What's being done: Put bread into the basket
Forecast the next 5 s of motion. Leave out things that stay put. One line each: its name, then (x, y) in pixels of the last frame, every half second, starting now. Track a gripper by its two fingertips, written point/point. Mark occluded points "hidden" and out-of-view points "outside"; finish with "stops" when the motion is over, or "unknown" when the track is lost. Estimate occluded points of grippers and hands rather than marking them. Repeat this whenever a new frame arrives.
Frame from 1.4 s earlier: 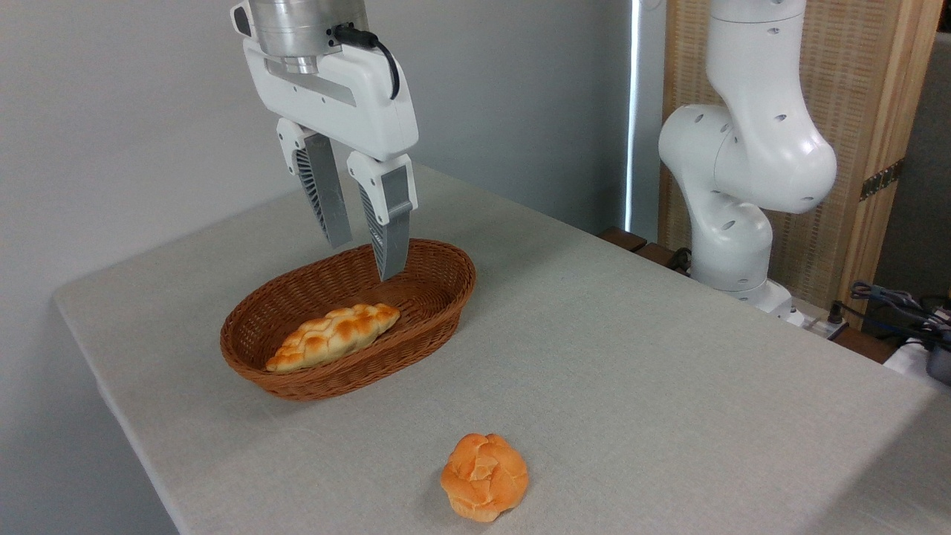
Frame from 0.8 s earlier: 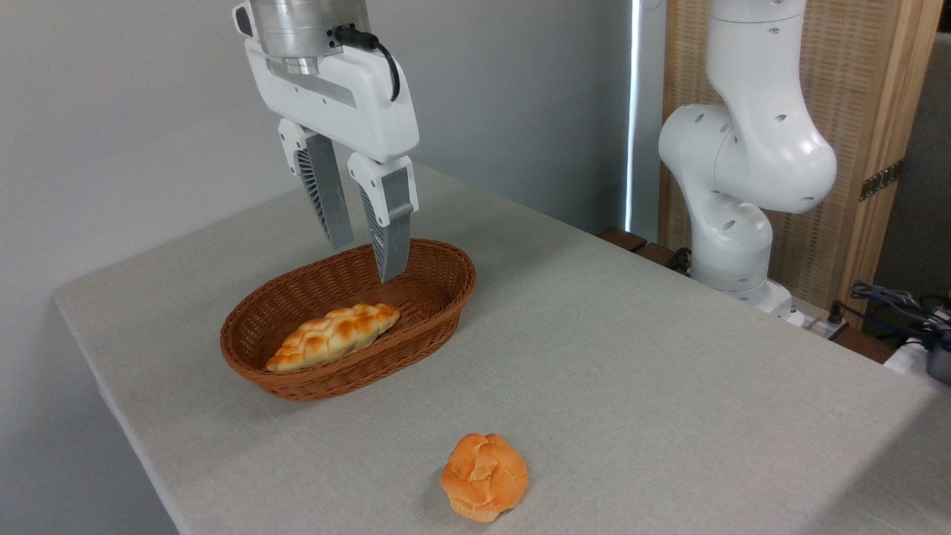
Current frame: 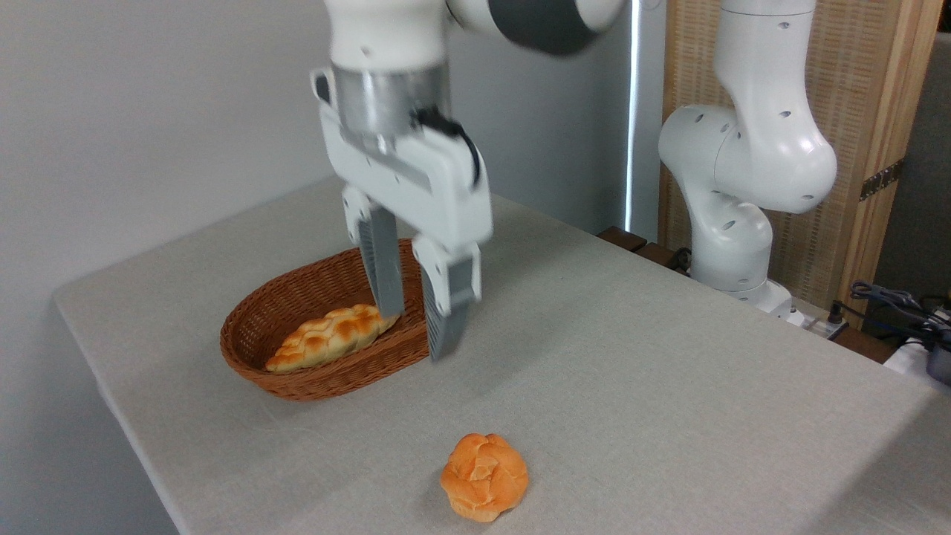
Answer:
round orange bread roll: (484, 477) (484, 477) (491, 480) (494, 481) (494, 480) (475, 472) (433, 403) (403, 264) (394, 240) (387, 262) (391, 264)
robot gripper: (391, 314)/(441, 358) (424, 387)/(472, 438) (459, 433)/(504, 487) (476, 445)/(516, 496) (479, 447)/(514, 494) (463, 439)/(494, 483) (421, 373)/(450, 409) (389, 240)/(416, 266) (379, 220)/(404, 243) (374, 244)/(398, 266) (368, 242)/(394, 265)

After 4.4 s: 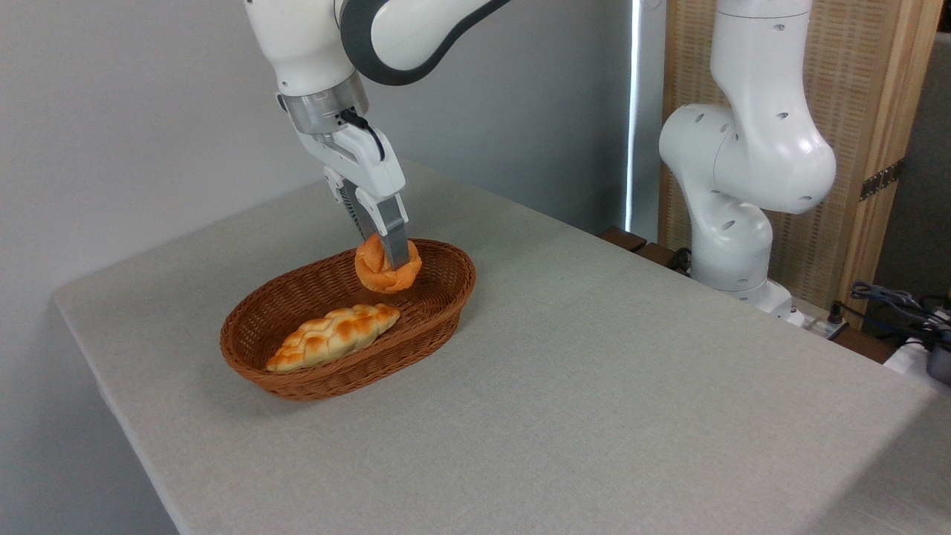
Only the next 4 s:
round orange bread roll: (388, 262) (385, 262) (415, 276) (434, 284) stops
robot gripper: (374, 244)/(398, 266) (371, 244)/(397, 266) (352, 237)/(385, 262) (323, 226)/(364, 256) (326, 227)/(374, 262) (347, 235)/(397, 273) (350, 237)/(400, 274) (355, 239)/(403, 274) (358, 241)/(406, 275)

